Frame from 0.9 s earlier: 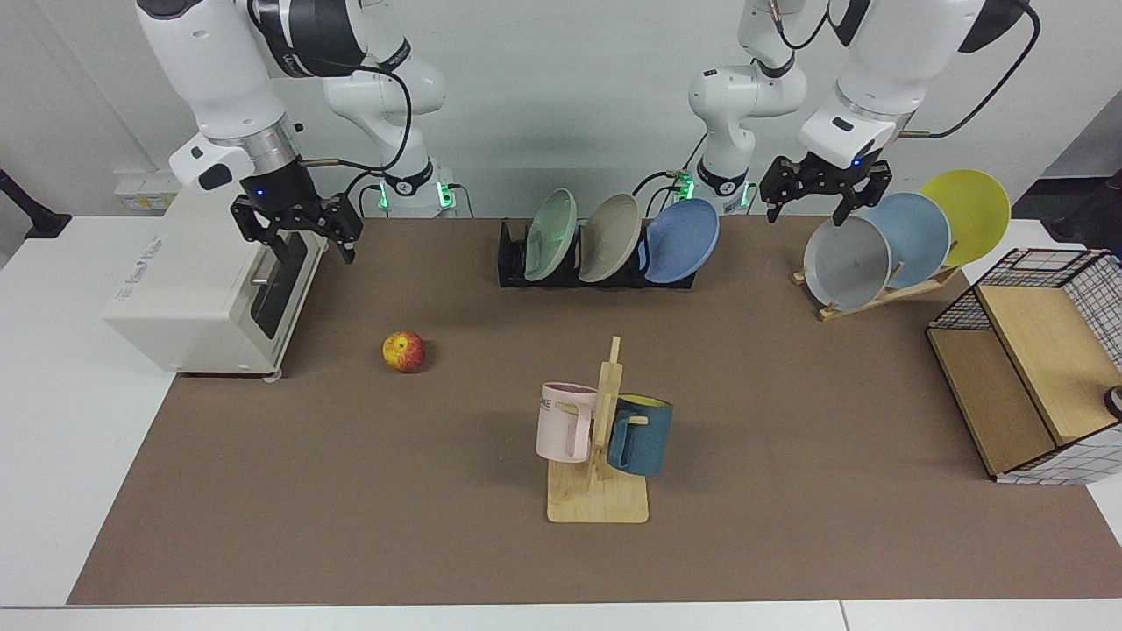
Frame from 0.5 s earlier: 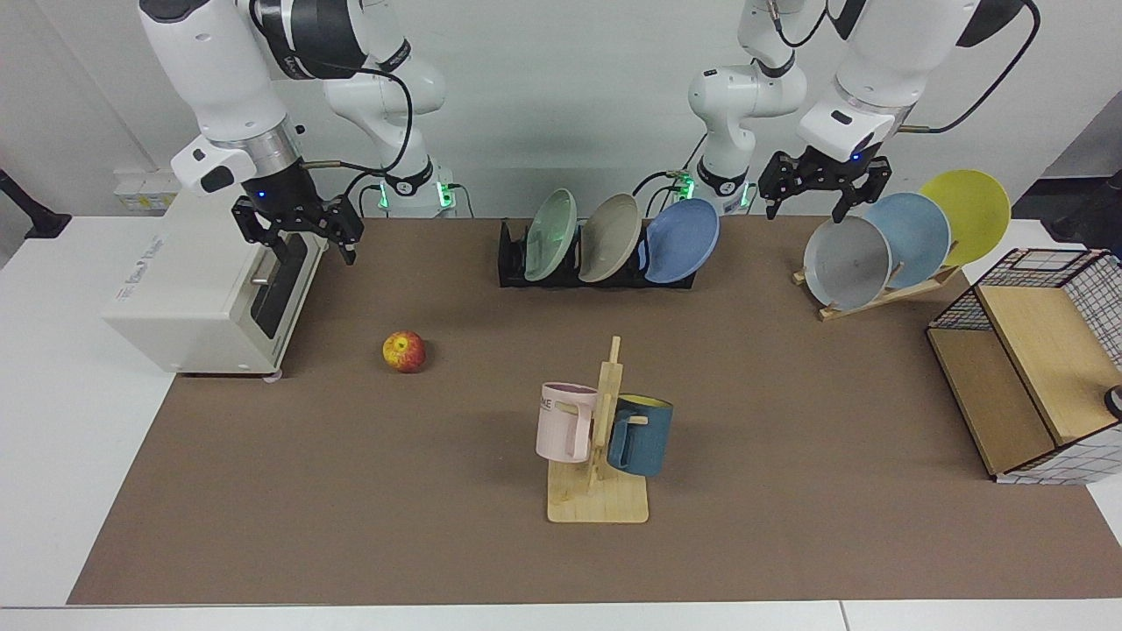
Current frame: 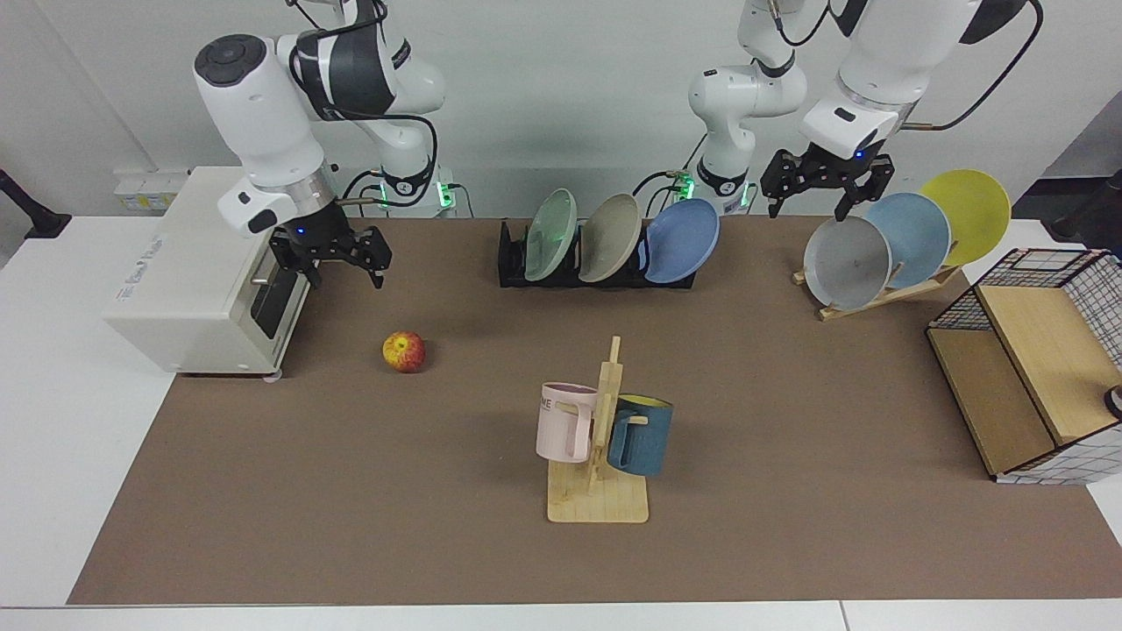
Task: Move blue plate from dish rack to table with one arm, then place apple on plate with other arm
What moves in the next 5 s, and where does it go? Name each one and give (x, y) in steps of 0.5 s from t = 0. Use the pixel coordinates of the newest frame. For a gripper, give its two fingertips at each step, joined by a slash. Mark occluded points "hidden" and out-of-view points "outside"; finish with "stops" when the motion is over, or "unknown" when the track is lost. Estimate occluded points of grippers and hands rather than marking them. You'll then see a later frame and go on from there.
red-yellow apple: (403, 352) (403, 352) (403, 352) (403, 352) (392, 334) (365, 301) (355, 269) (354, 265) (363, 277) (387, 286) (459, 291)
blue plate: (680, 240) (680, 240) (680, 240) (680, 240) (680, 240) (690, 239) (707, 241) (687, 290) (632, 323) (605, 342) (603, 345)
robot's left gripper: (774, 216)/(835, 218) (769, 211)/(829, 213) (731, 205)/(784, 209) (702, 225)/(748, 232) (691, 227)/(730, 235) (718, 235)/(723, 236) (757, 223)/(762, 223) (729, 293)/(734, 294) (670, 337)/(674, 338) (642, 334)/(658, 338) (684, 305)/(720, 311)
robot's right gripper: (322, 288)/(379, 287) (363, 332)/(415, 332) (378, 352)/(425, 353) (389, 361)/(429, 362) (382, 346)/(420, 347) (350, 312)/(394, 312) (339, 274)/(386, 273) (339, 276)/(386, 275) (348, 291)/(393, 289) (365, 298)/(409, 295) (445, 310)/(487, 305)

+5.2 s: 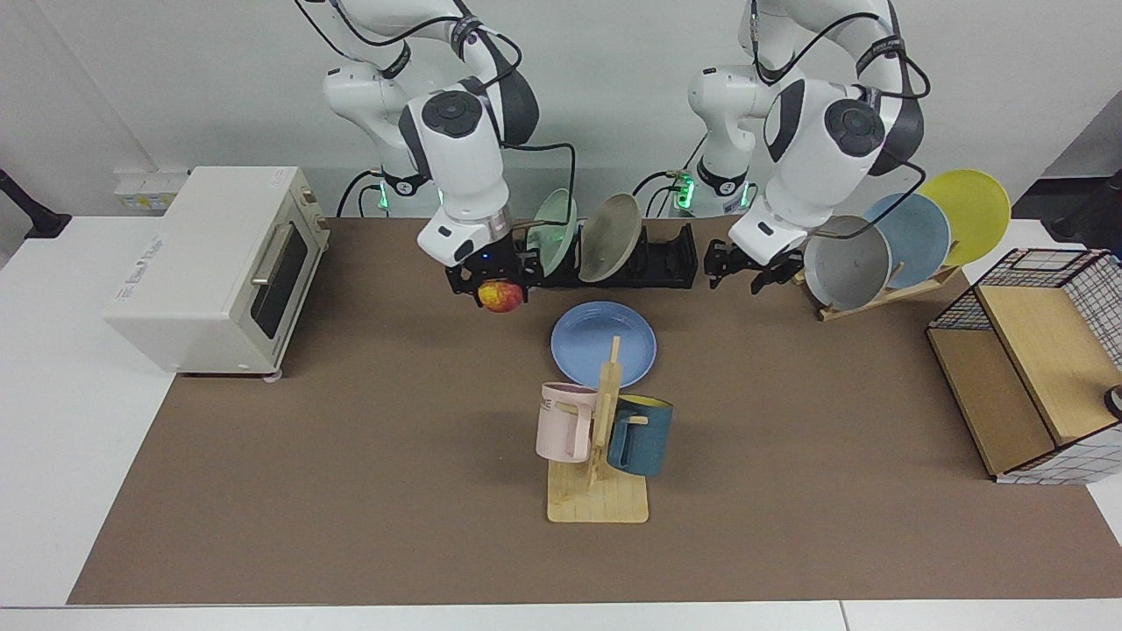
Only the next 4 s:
red-yellow apple: (500, 293) (583, 317) (600, 340) (614, 340) stops
robot's left gripper: (712, 286)/(751, 291) (760, 240)/(810, 245) (762, 233)/(824, 239) (769, 233)/(831, 239) stops
robot's right gripper: (484, 306)/(525, 302) (568, 330)/(607, 327) (585, 353)/(621, 350) (590, 344)/(635, 338) (551, 340)/(604, 334) (419, 332)/(477, 331) (314, 292)/(374, 293) (269, 254)/(332, 254) (271, 252)/(333, 252)

